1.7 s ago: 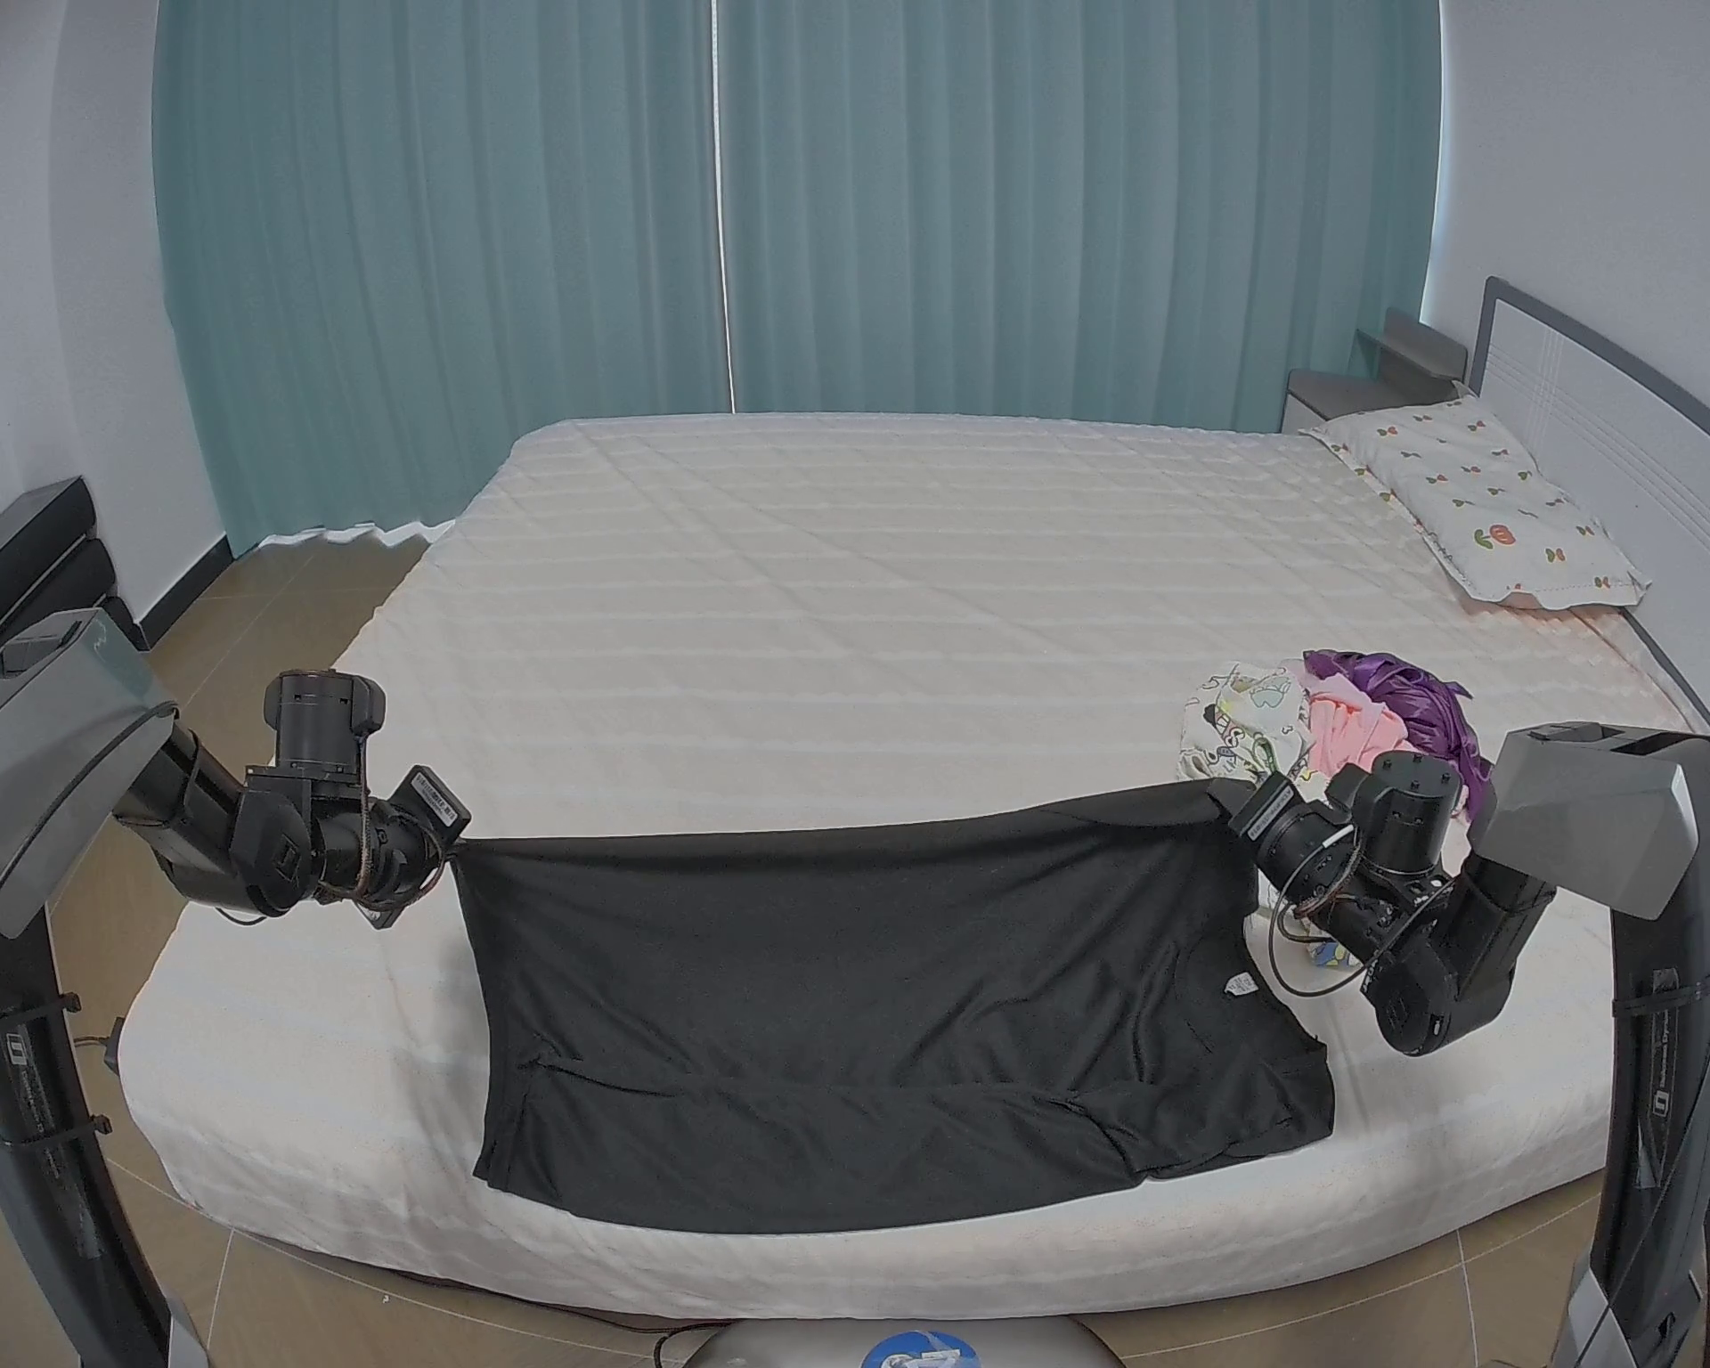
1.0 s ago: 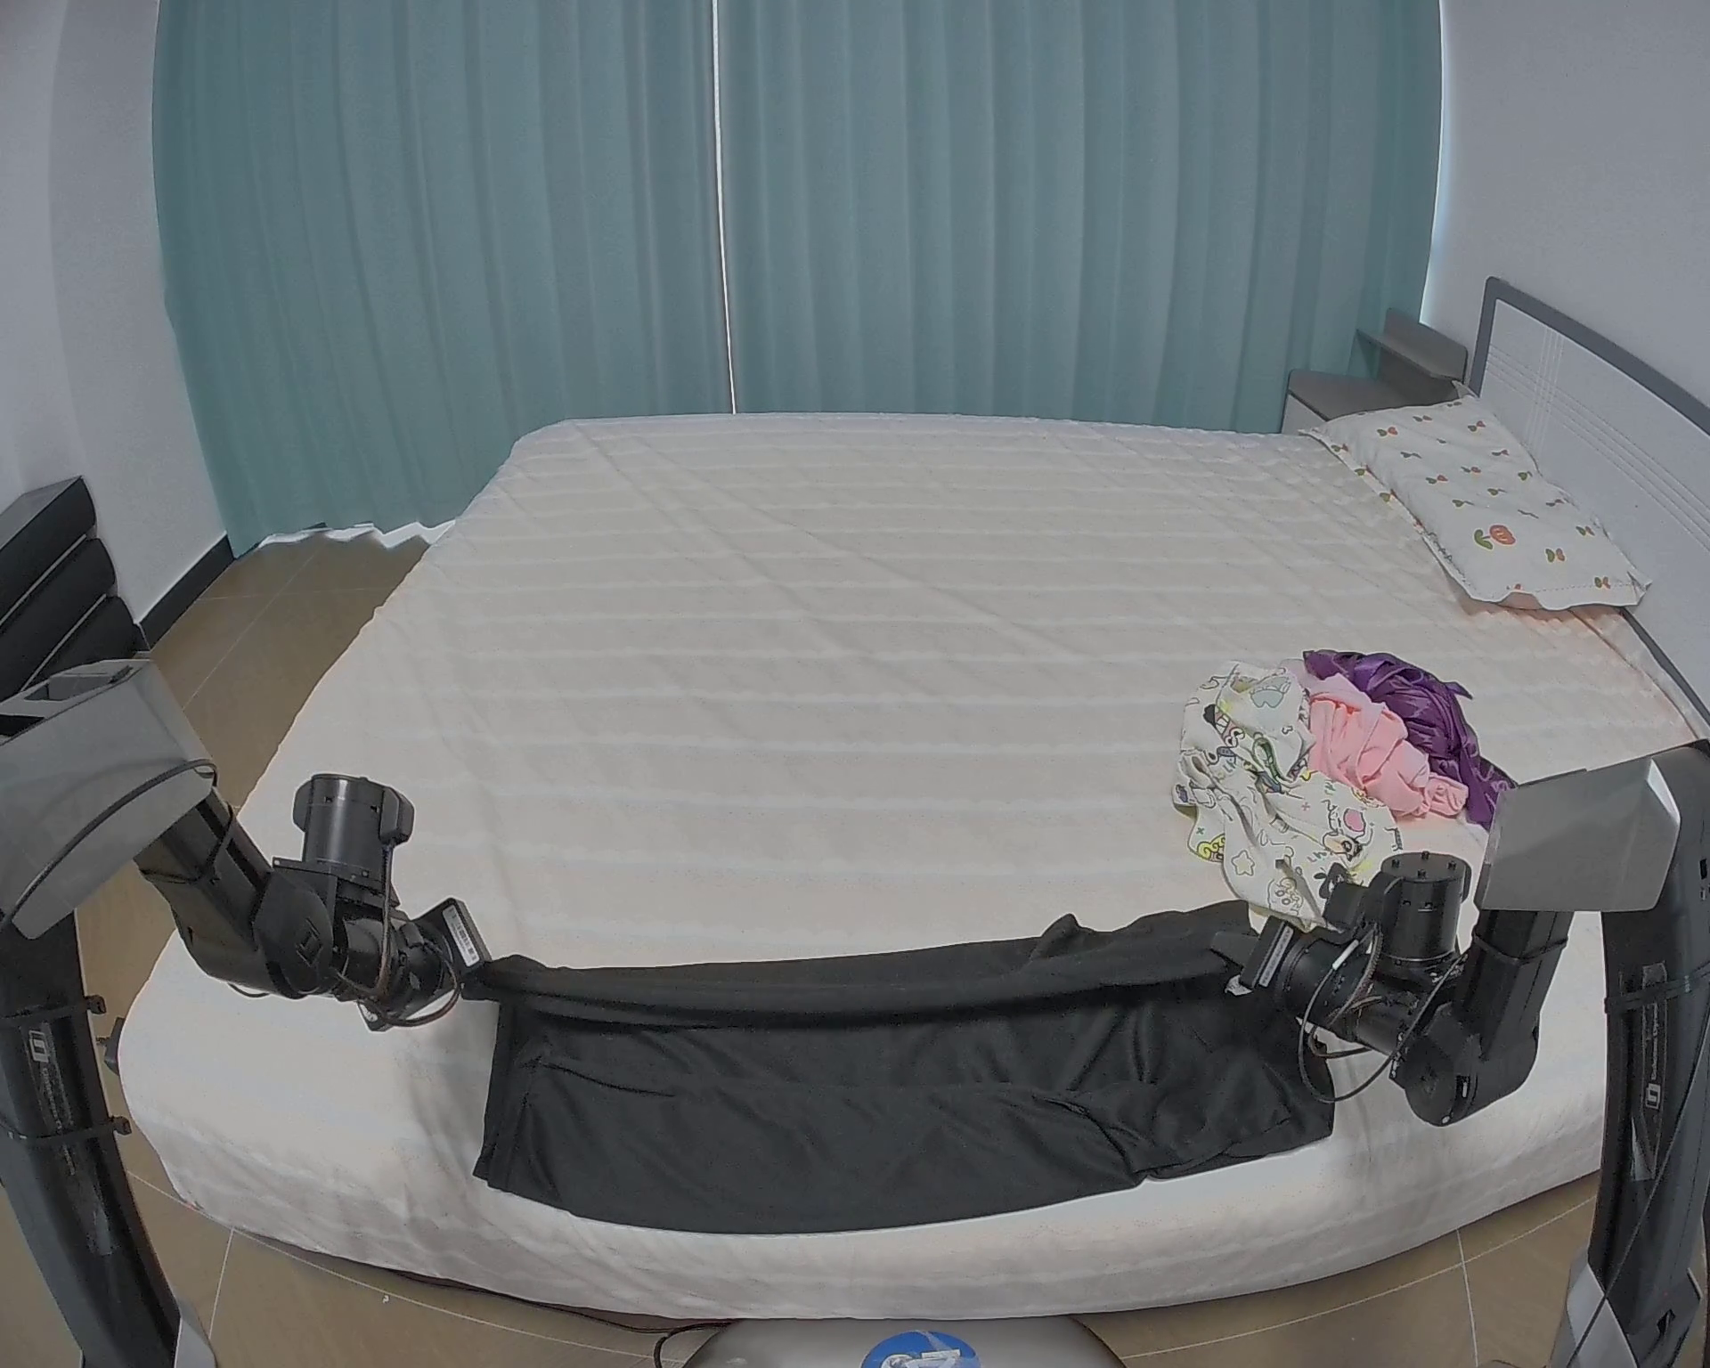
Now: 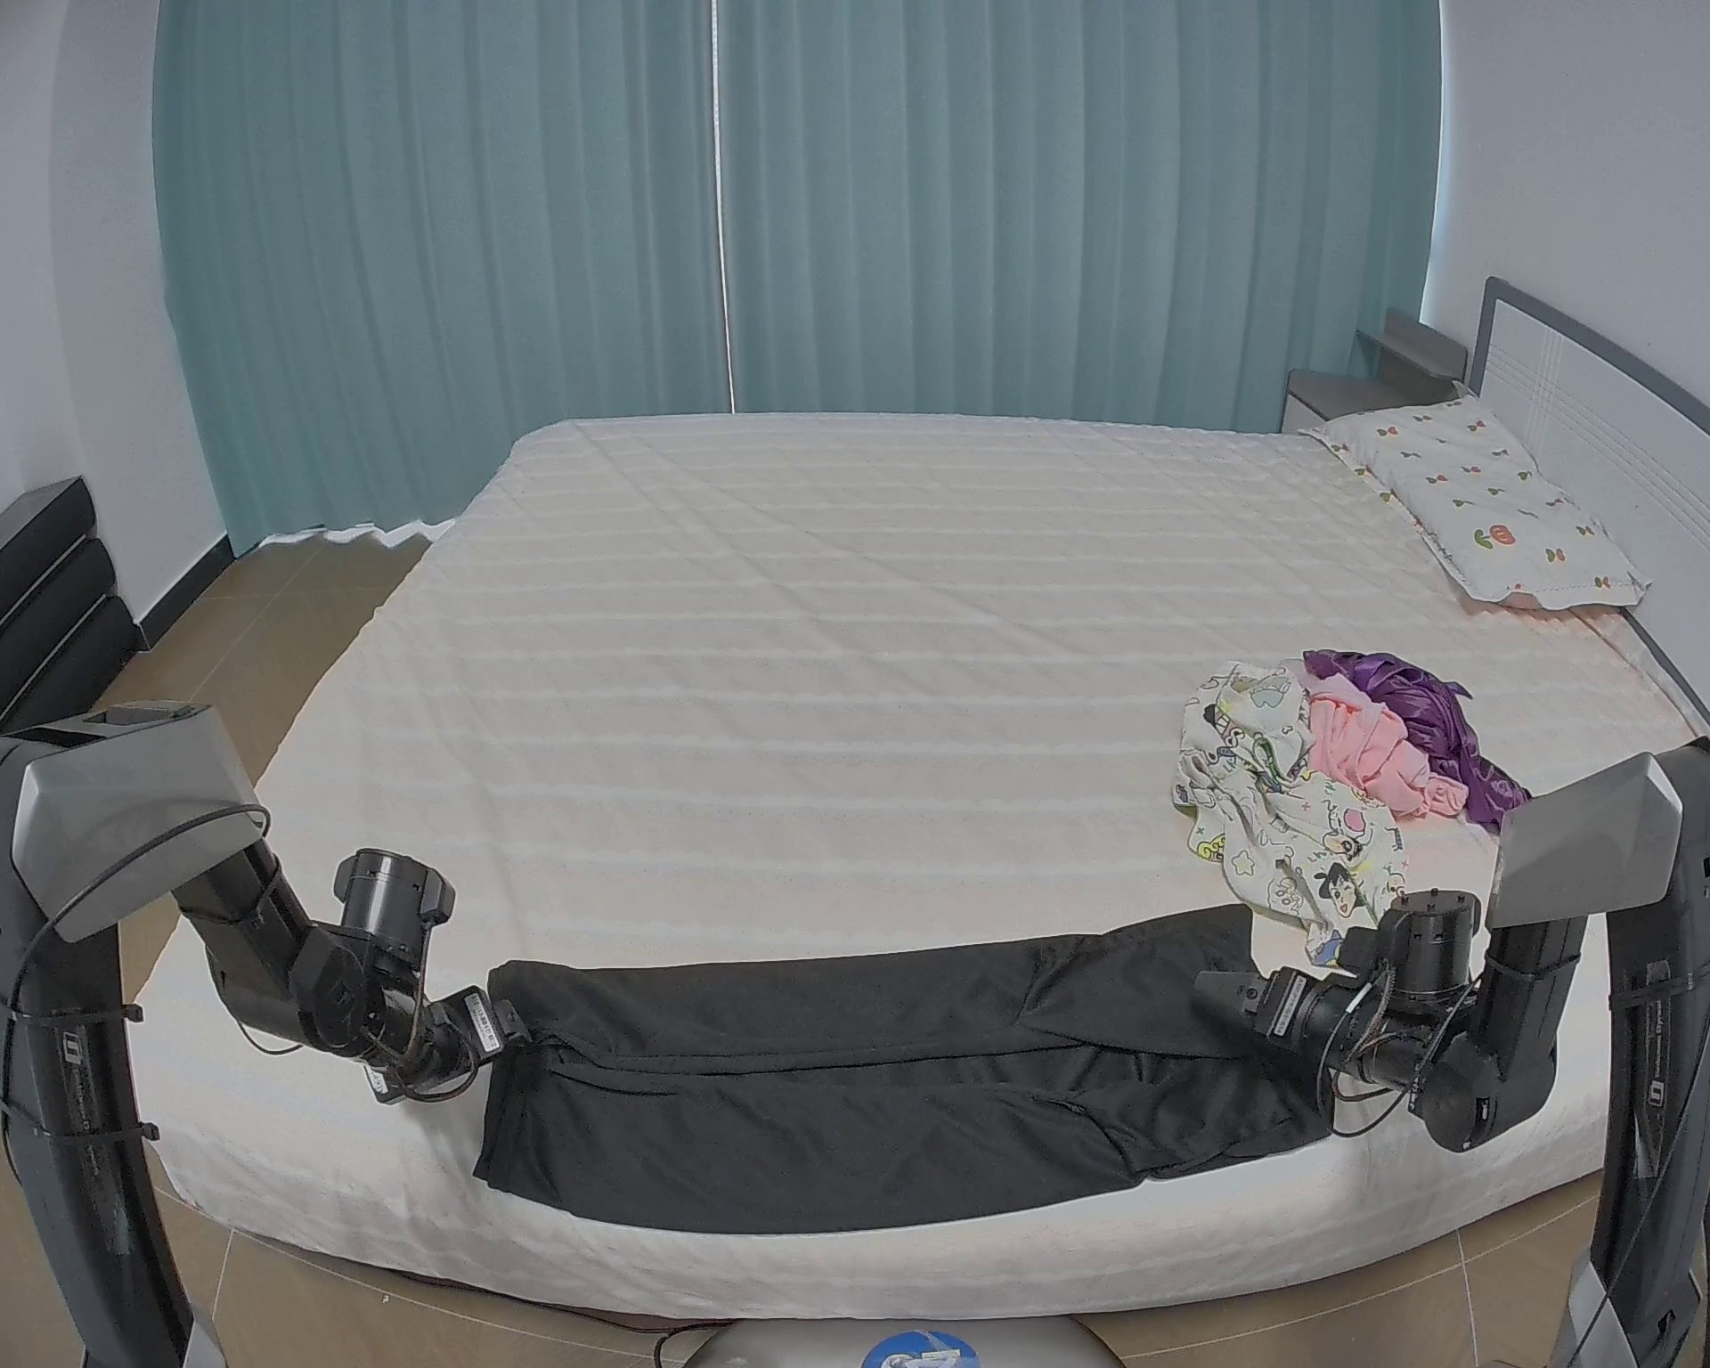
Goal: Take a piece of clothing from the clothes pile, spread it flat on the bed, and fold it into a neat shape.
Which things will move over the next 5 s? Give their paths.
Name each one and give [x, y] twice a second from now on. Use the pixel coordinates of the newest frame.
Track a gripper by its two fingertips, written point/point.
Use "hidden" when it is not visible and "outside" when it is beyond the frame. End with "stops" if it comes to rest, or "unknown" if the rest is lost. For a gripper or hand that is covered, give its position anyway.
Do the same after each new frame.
robot's left gripper: [422, 1081]/[520, 1037] [413, 1123]/[512, 1076] [443, 1152]/[554, 1137] [494, 1170]/[508, 1169] [478, 1192]/[485, 1192] [423, 1166]/[535, 1147] [455, 1061]/[561, 1039] [477, 1065]/[580, 1054] [528, 1067]/[536, 1066] [517, 1056]/[525, 1055] [514, 1049]/[522, 1048]
robot's right gripper: [1214, 966]/[1284, 1002] [1280, 942]/[1334, 1001] [1281, 952]/[1334, 1012] [1282, 951]/[1336, 1011] [1280, 954]/[1334, 1013] stops

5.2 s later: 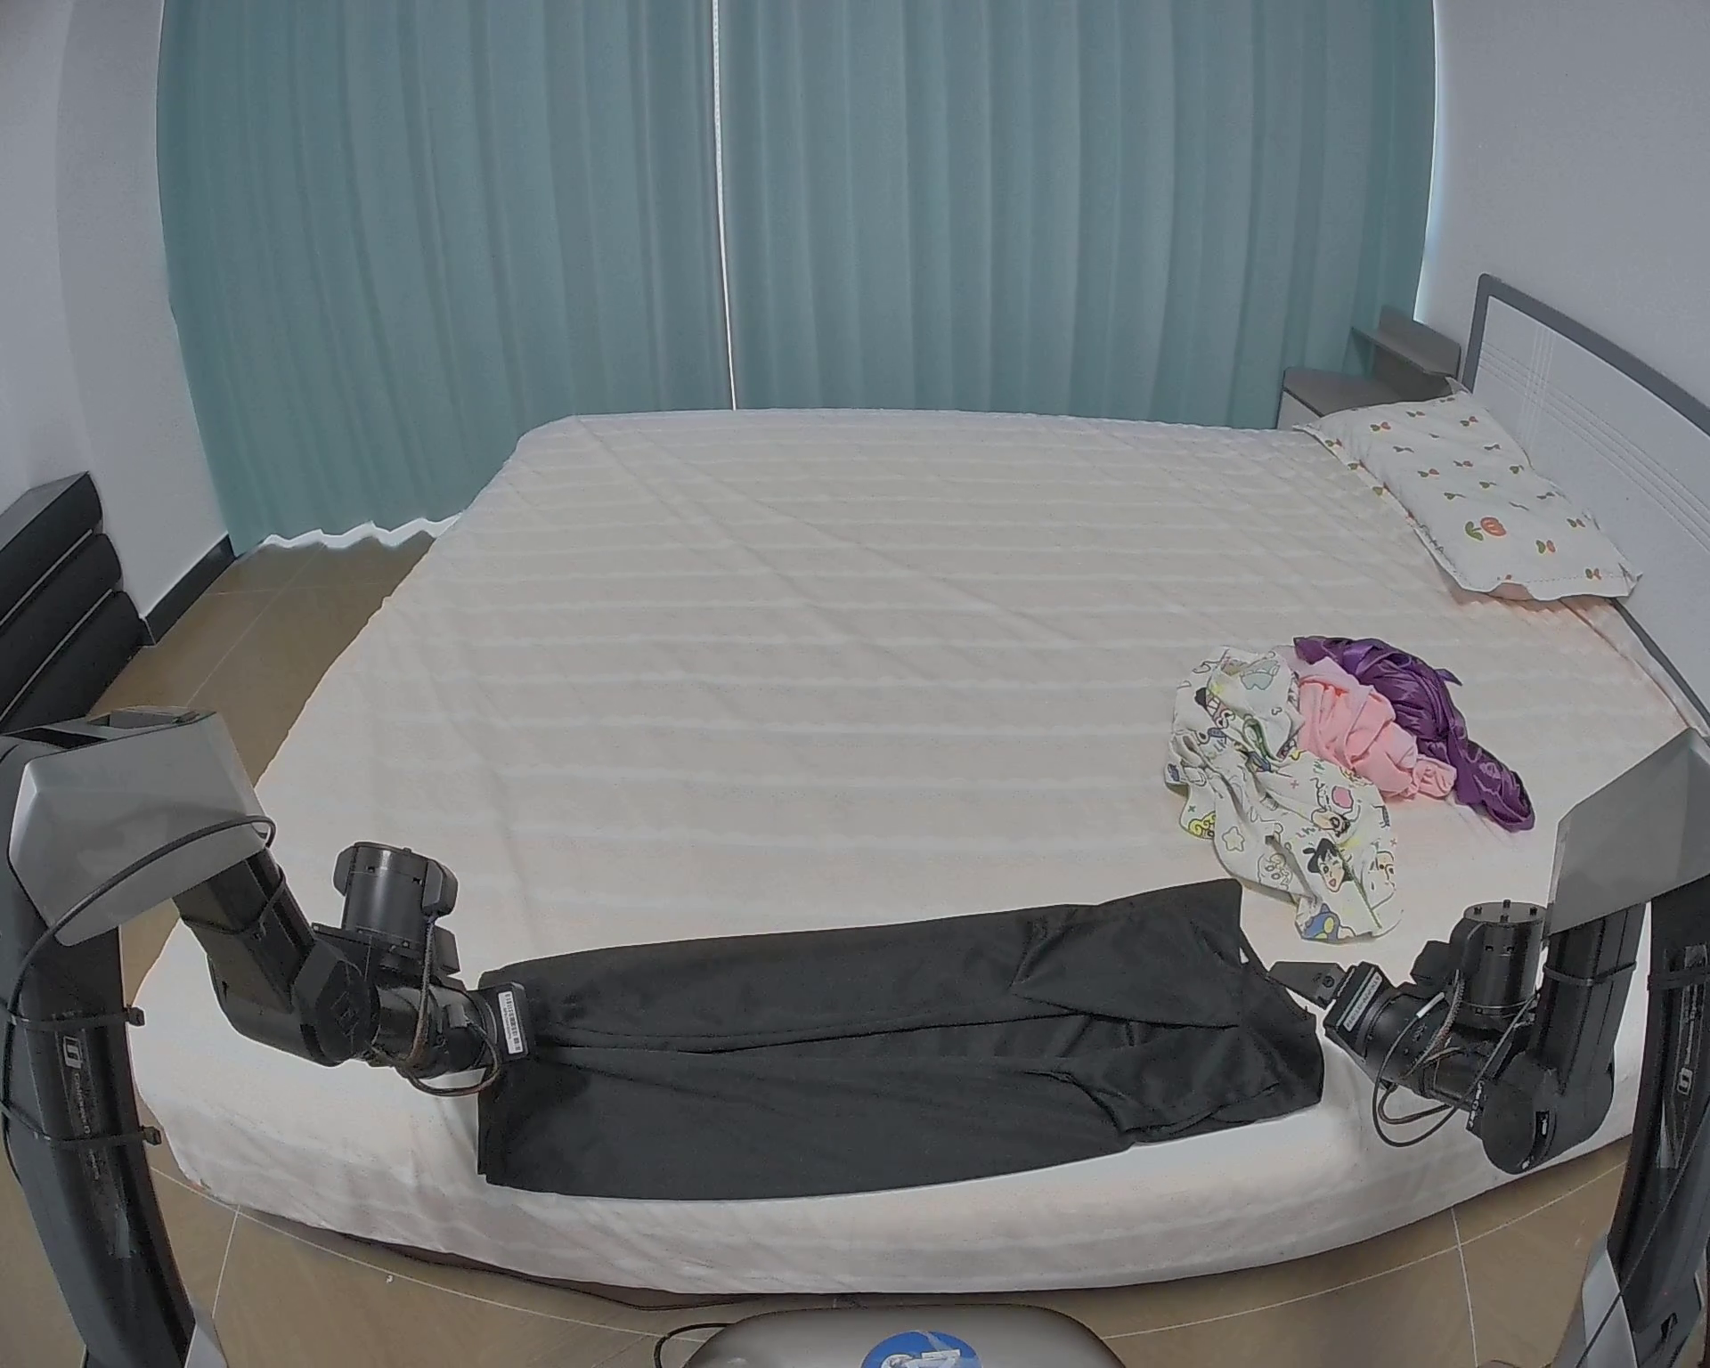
black garment: [890, 1047] [870, 1042] [850, 1036] [808, 1031] [759, 1031] [719, 1036] [687, 1039] [687, 1036] [688, 1020] [696, 1002] [768, 1004]
robot's left gripper: [514, 1038]/[523, 1037] [516, 1024]/[525, 1022] [555, 1018]/[564, 1017] [645, 963]/[655, 962] [733, 942]/[743, 940] [785, 943]/[801, 939] [736, 975]/[859, 927] [741, 950]/[860, 888] [657, 1029]/[769, 962] [600, 1030]/[688, 945] [568, 1016]/[646, 925]
robot's right gripper: [1278, 964]/[1332, 1023] [1277, 964]/[1331, 1023] [1277, 965]/[1331, 1024] [1272, 971]/[1328, 1028] [1269, 974]/[1325, 1031] [1267, 977]/[1323, 1034] [1265, 983]/[1321, 1039] [1265, 983]/[1322, 1039] [1264, 984]/[1320, 1040] [1250, 976]/[1310, 1031] [1151, 925]/[1221, 970]

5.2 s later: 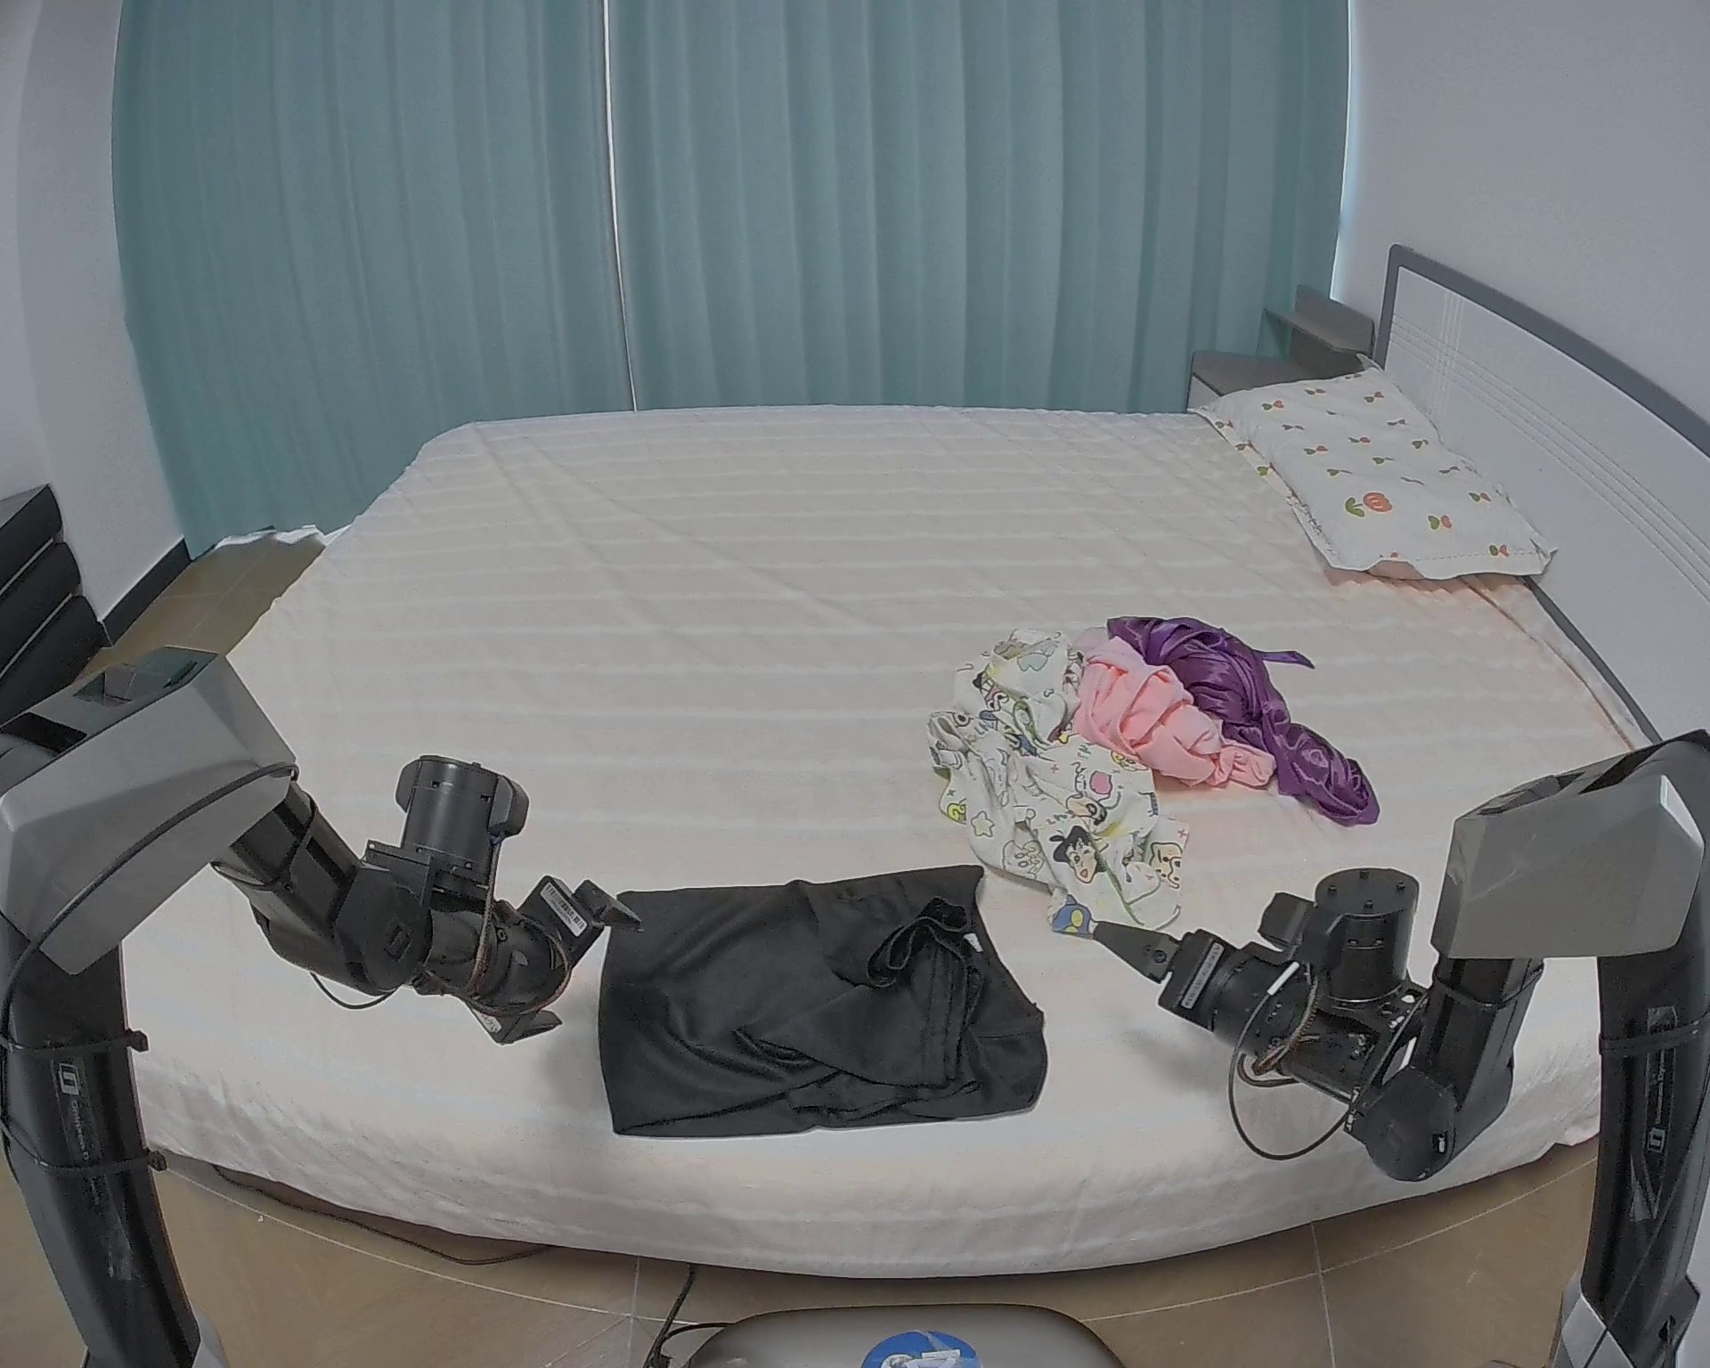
black garment: [812, 1005] [907, 1010] [950, 1023] [925, 1044] [922, 1050] [970, 1050] [1020, 1056] [1031, 1061] stops
robot's right gripper: [1090, 921]/[1166, 962] [984, 907]/[1073, 945] [998, 935]/[1089, 974] [989, 955]/[1082, 992] [993, 967]/[1088, 1003] [1026, 976]/[1122, 1012] [1061, 988]/[1153, 1032] [1068, 992]/[1151, 1033] [1124, 931]/[1129, 935] [1160, 895]/[1164, 898] [1191, 908]/[1196, 912]

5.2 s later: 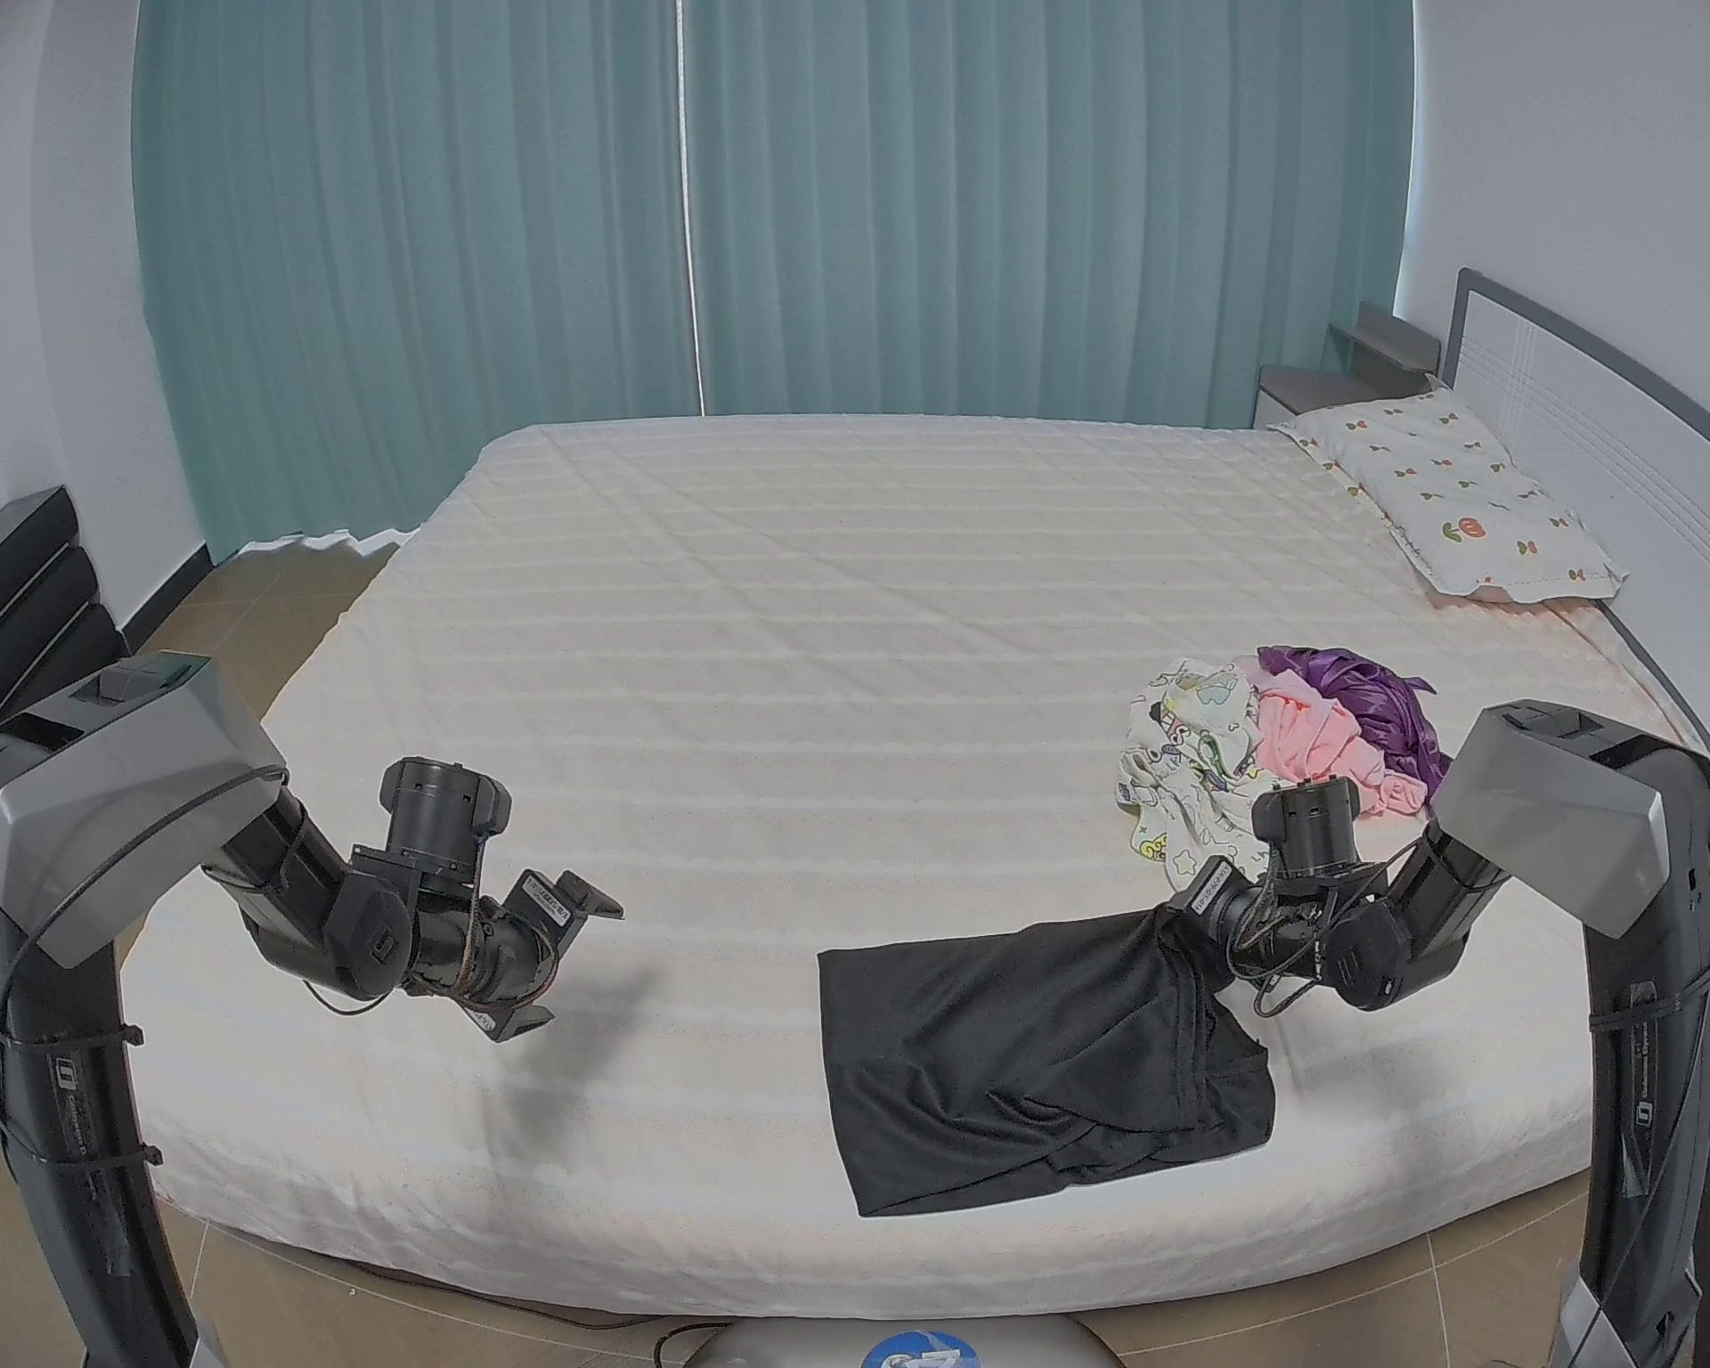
robot's right gripper: [1168, 890]/[1209, 930] [1169, 955]/[1248, 1006] [1134, 1052]/[1222, 1078] [1158, 1079]/[1198, 1089] [1233, 1092]/[1238, 1093] [1285, 1096]/[1289, 1097] [1239, 1034]/[1322, 1057] [1177, 912]/[1255, 946] [1194, 905]/[1198, 907] [1209, 893]/[1213, 896] [1226, 894]/[1230, 898]

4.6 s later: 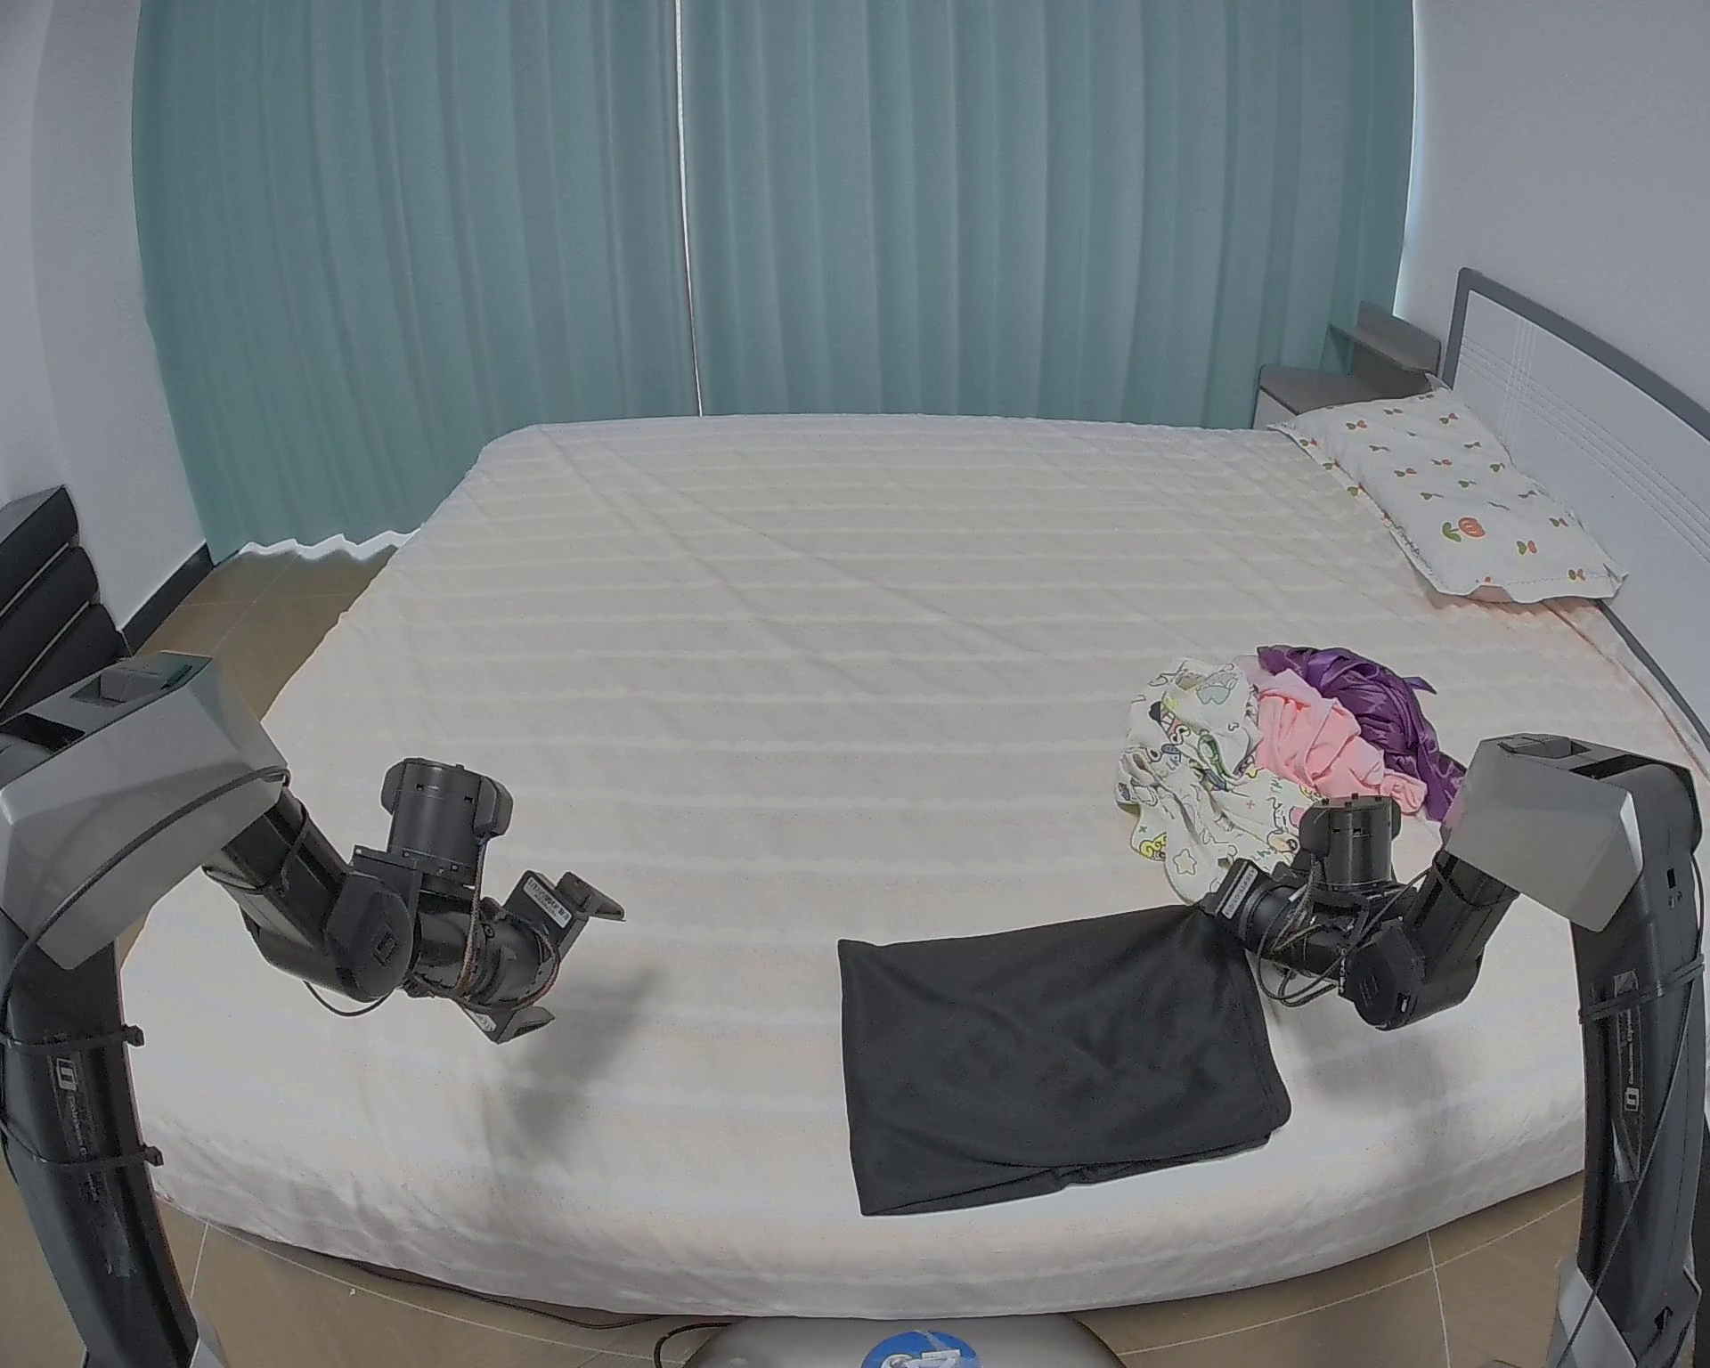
robot's right gripper: [1216, 893]/[1219, 896] [1221, 891]/[1234, 903] [1203, 944]/[1276, 989] [1229, 1066]/[1293, 1084] [1288, 1105]/[1293, 1106] [1267, 1106]/[1337, 1117] [1227, 1014]/[1303, 1028] [1164, 1001]/[1235, 1014] [1190, 1023]/[1195, 1024] [1218, 1027]/[1224, 1028] [1251, 1010]/[1256, 1012]

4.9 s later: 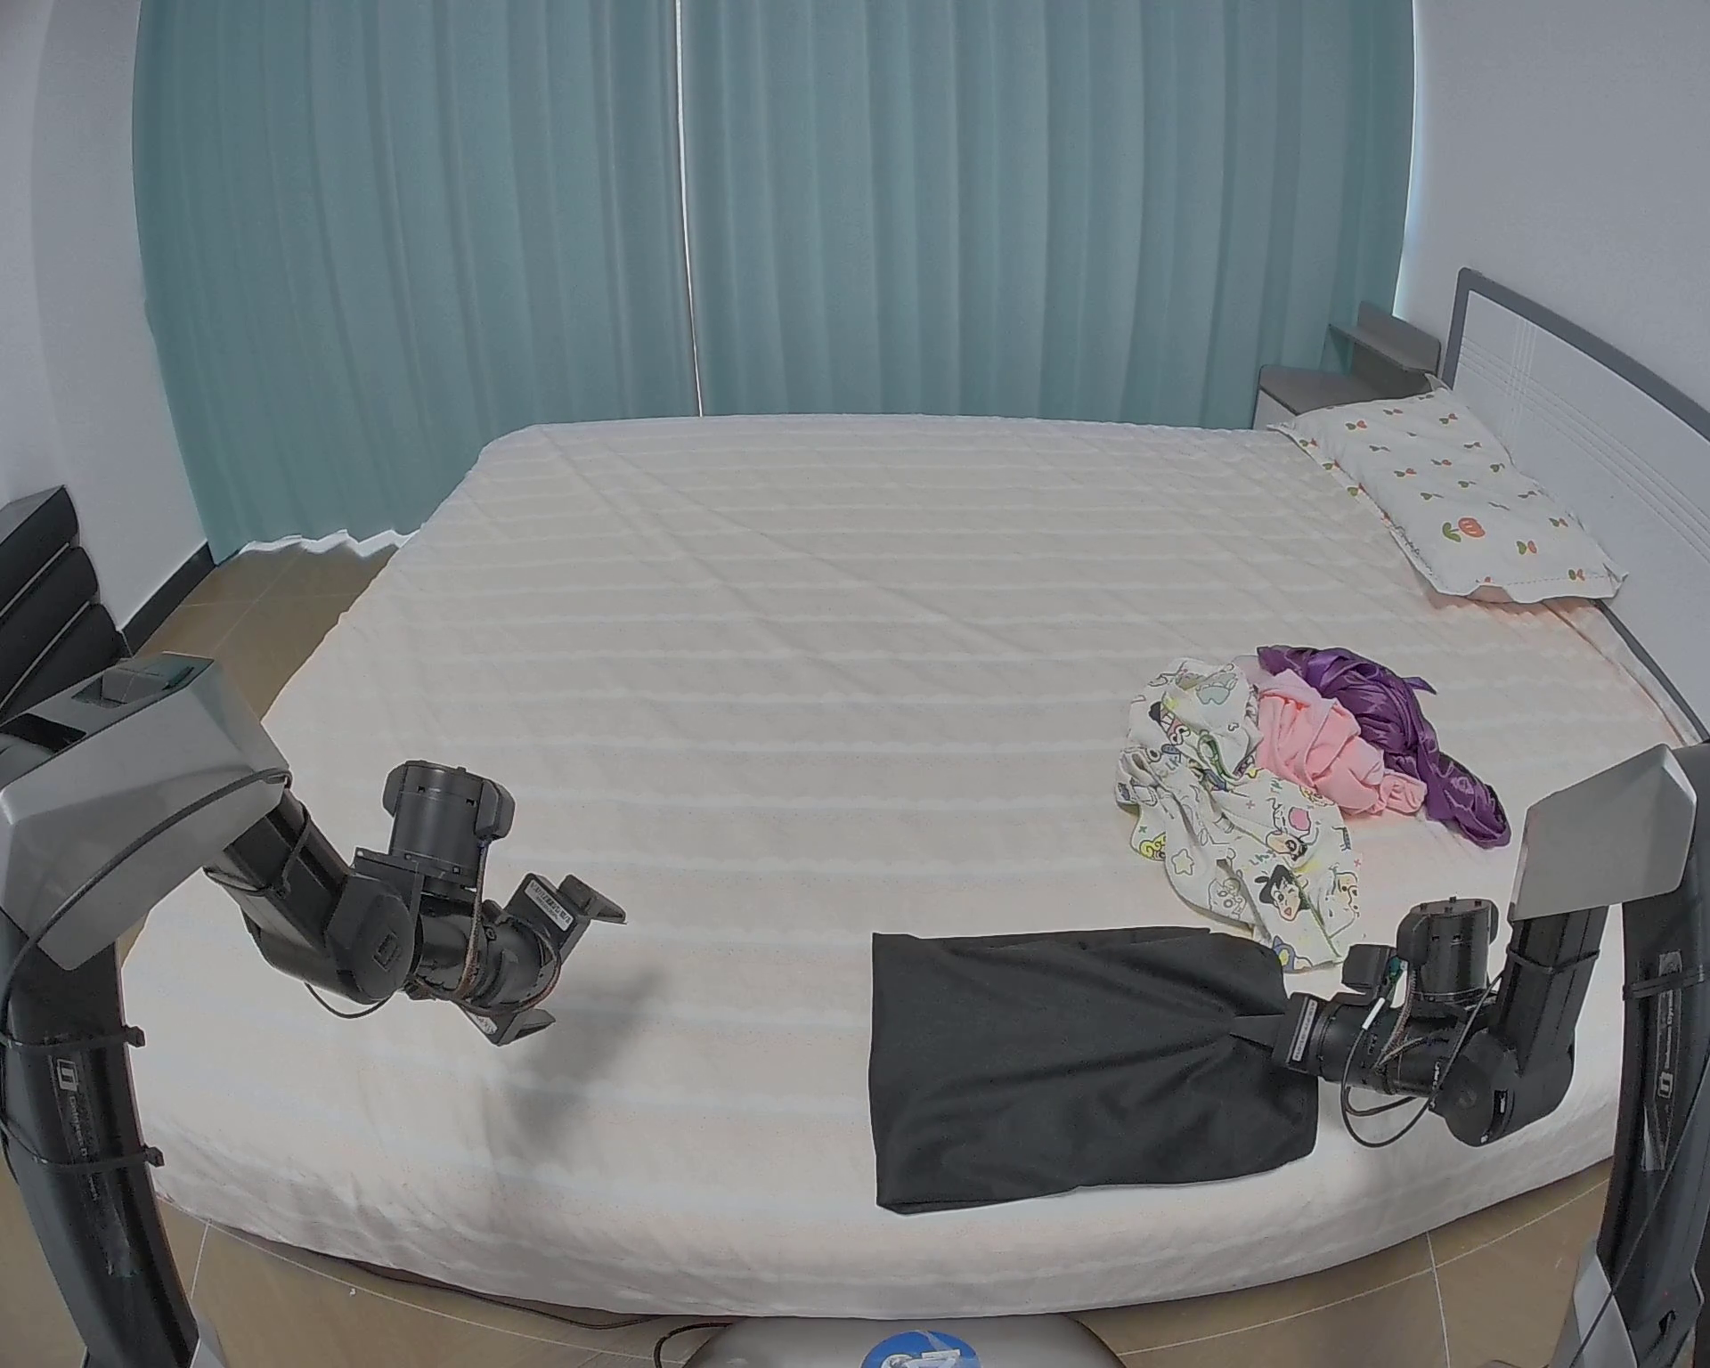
black garment: [1085, 1066] [1098, 1063] [1079, 1067] [1059, 1071] [1040, 1077] [1022, 1085] [1003, 1092] [1002, 1093] [1002, 1093] [1000, 1093] [987, 1093]
robot's left gripper: [554, 1014]/[622, 916] [555, 1009]/[622, 912] [555, 1010]/[622, 913] [555, 1010]/[623, 913] [555, 1010]/[623, 913] [556, 1011]/[624, 914] [611, 1034]/[699, 950] [684, 1054]/[804, 1012] [689, 1092]/[813, 1070] [759, 1090]/[778, 1087] [730, 1098]/[737, 1097]
robot's right gripper: [1244, 1015]/[1249, 1017] [1255, 1010]/[1261, 1012] [1258, 1011]/[1264, 1013] [1260, 1015]/[1265, 1017] [1235, 998]/[1249, 1002] [1218, 980]/[1283, 1004] [1246, 967]/[1309, 995] stops

